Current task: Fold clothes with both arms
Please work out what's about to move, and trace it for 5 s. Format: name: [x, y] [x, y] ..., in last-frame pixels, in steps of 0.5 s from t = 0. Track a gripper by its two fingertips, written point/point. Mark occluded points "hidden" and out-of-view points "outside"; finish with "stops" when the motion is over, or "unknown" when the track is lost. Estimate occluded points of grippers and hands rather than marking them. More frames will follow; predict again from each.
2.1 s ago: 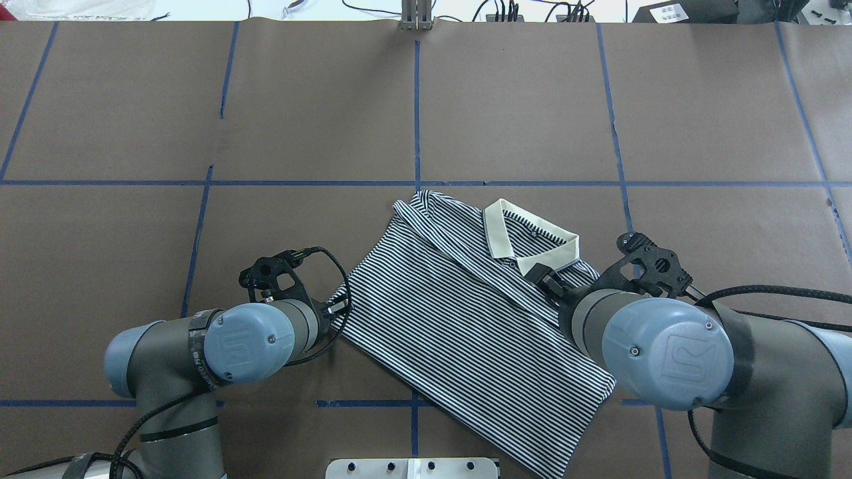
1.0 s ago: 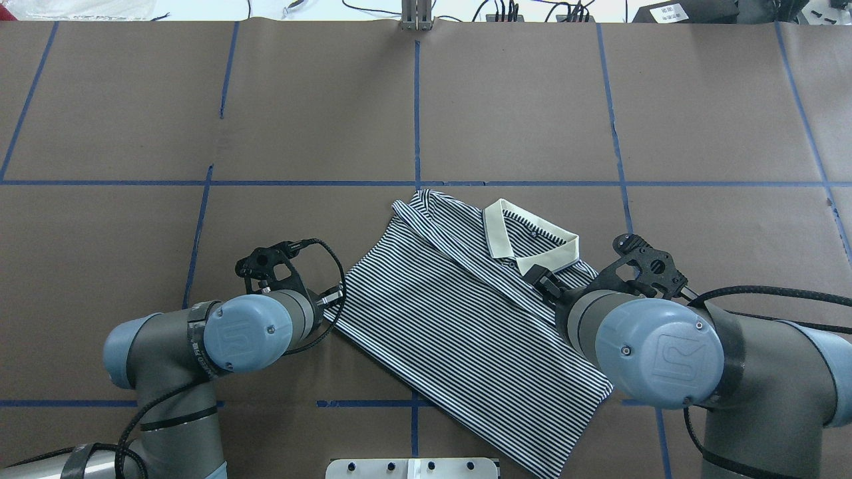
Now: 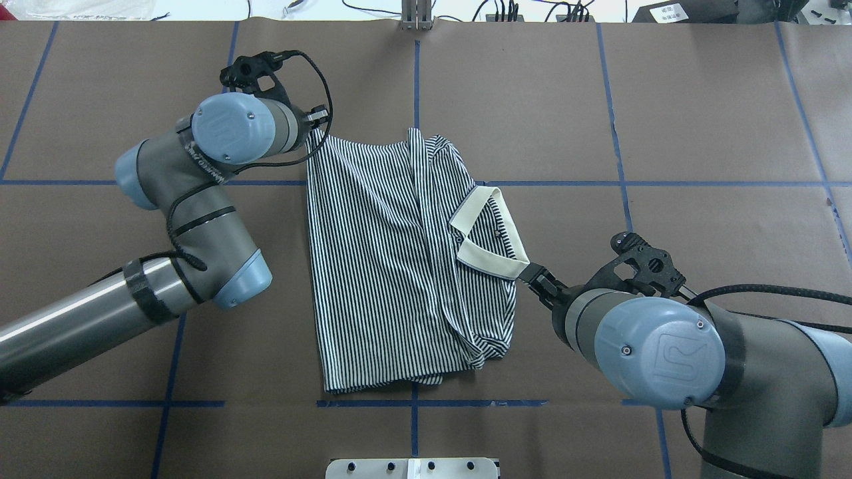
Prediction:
striped polo shirt: [405, 262] [387, 233] stops
robot's left gripper: [306, 128]/[307, 128] [310, 95]/[321, 91] [281, 138]/[299, 129] [277, 151]/[296, 142] [281, 160]/[299, 151] stops
robot's right gripper: [535, 286]/[581, 327] [520, 290]/[566, 332] [477, 300]/[527, 330] [439, 312]/[493, 319] [416, 314]/[468, 309] [410, 319]/[462, 313] [410, 329]/[461, 323] [419, 338]/[470, 331] [457, 348]/[507, 337] [480, 342]/[531, 330] [419, 310]/[470, 301]

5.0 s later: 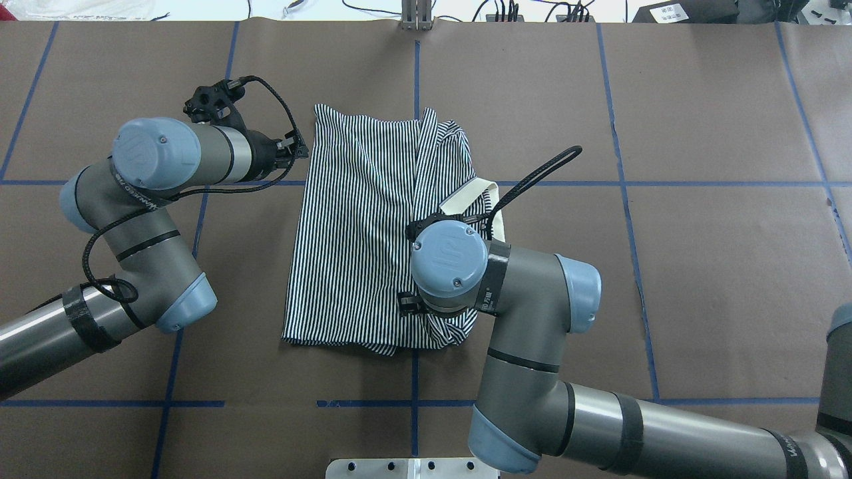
robot's right gripper: [422, 311]/[472, 302] [404, 303]/[453, 296] [421, 304]/[470, 297] [448, 309]/[497, 301] [489, 315]/[538, 306] [433, 278]/[483, 271] [414, 267]/[463, 260] [421, 264]/[468, 257] [425, 262]/[472, 255] [474, 261]/[521, 251] [505, 255]/[553, 243]

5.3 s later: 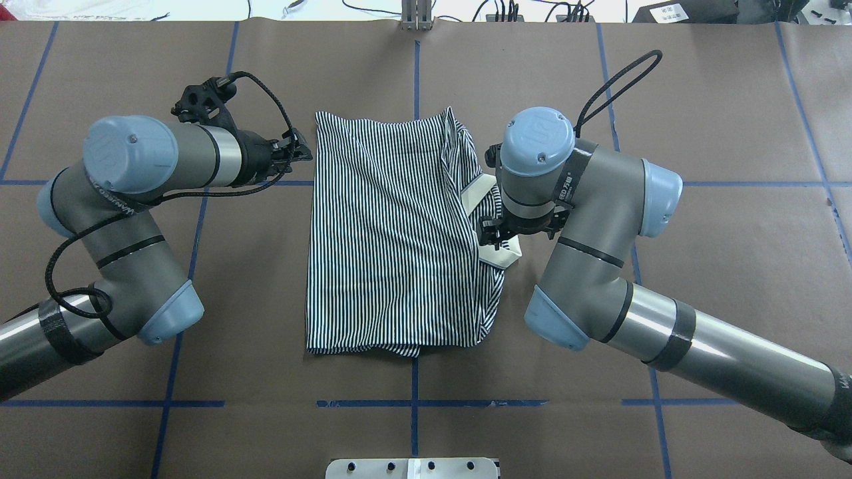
robot's left gripper: [290, 166]/[309, 154] [289, 167]/[308, 156] [288, 169]/[307, 157] [286, 173]/[305, 161] [288, 172]/[307, 160] [290, 174]/[309, 162] [292, 174]/[311, 162] [293, 174]/[312, 162] [293, 174]/[312, 162] [292, 175]/[311, 163] [301, 229]/[319, 214]
robot's right gripper: [494, 243]/[543, 233] [446, 191]/[492, 186] [450, 167]/[494, 162] [477, 148]/[522, 142] [455, 195]/[501, 208] [444, 279]/[476, 301] [446, 307]/[474, 331] [460, 317]/[488, 340] [470, 328]/[480, 337] stops

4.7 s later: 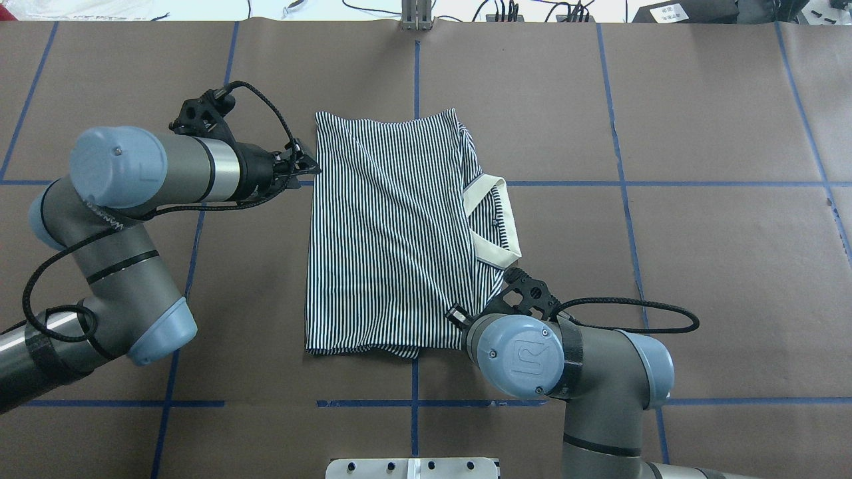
striped polo shirt: [403, 236] [403, 236] [403, 236] [403, 236] [403, 236] [403, 236] [403, 236] [403, 236] [408, 247] [418, 277] [420, 255]
robot's left gripper: [298, 182]/[317, 169] [298, 271]/[317, 255] [307, 327]/[327, 311] [305, 337]/[326, 323] [302, 339]/[323, 325] [305, 340]/[324, 326] [308, 352]/[328, 339] [314, 350]/[324, 344] [322, 346]/[323, 345] [329, 369]/[329, 368] [333, 318]/[334, 317]
robot's right gripper: [472, 332]/[474, 333] [474, 333]/[475, 334] [474, 333]/[475, 334] [474, 333]/[475, 334] [473, 333]/[474, 334] [473, 333]/[475, 334] [473, 333]/[474, 334] [473, 333]/[474, 334] [475, 337]/[476, 338] [492, 376]/[493, 377] [499, 314]/[500, 315]

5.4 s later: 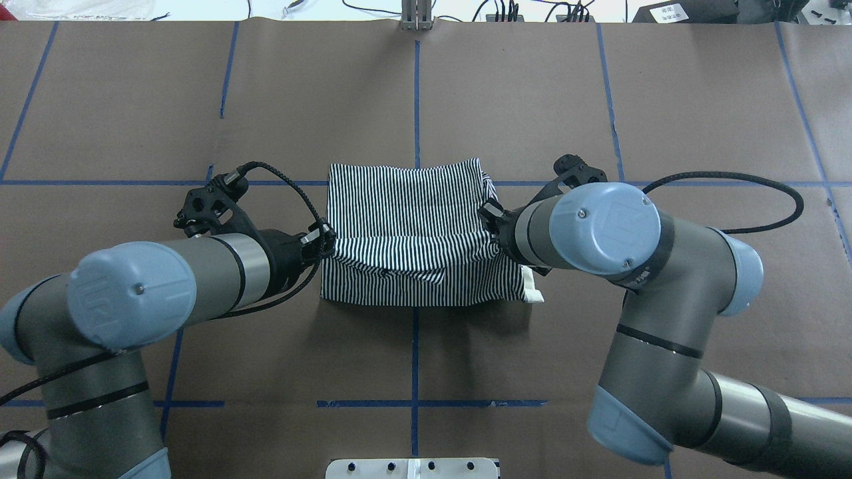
striped polo shirt: [422, 237] [423, 230] [422, 221] [423, 207] stops
robot's left gripper: [328, 248]/[329, 247] [327, 198]/[328, 198] [331, 180]/[331, 179] [315, 141]/[328, 134] [307, 140]/[323, 129] [232, 163]/[245, 159] [41, 130]/[58, 134] outside outside outside outside
robot's right gripper: [497, 239]/[498, 240] [487, 190]/[488, 191] [478, 165]/[479, 166] [473, 118]/[487, 127] [505, 107]/[545, 133] [625, 121]/[670, 138] [798, 109]/[846, 115] outside outside outside outside

